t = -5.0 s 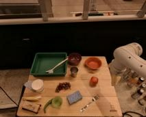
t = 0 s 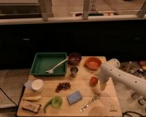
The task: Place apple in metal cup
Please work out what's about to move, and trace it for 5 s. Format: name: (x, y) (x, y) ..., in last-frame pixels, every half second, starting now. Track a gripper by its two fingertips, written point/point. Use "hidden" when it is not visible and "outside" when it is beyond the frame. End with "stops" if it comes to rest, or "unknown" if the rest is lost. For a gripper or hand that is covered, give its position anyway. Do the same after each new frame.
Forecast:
red apple: (94, 81) (93, 80) (93, 80) (93, 79) (92, 78) (92, 77) (91, 76) (91, 75) (91, 74) (90, 73) (90, 73)
robot's right gripper: (102, 90)/(95, 76) (102, 90)/(95, 77) (102, 91)/(94, 77) (102, 92)/(94, 78) (101, 92)/(95, 80) (100, 88)/(98, 84) (100, 84)/(99, 83) (99, 81)/(99, 80) (97, 78)/(96, 77) (94, 76)/(93, 75) (91, 74)/(90, 73)

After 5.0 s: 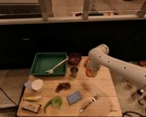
red apple: (90, 73) (88, 72) (87, 72) (86, 71) (84, 71) (83, 71) (81, 70) (80, 70) (78, 70) (77, 69) (76, 69)
robot's right gripper: (91, 74)/(90, 73) (88, 72)/(87, 71) (85, 70)/(84, 70) (82, 69)/(81, 69) (80, 69)/(79, 68) (79, 68)/(78, 68) (78, 68)/(77, 68) (77, 69)/(76, 69) (77, 69)/(76, 69) stops

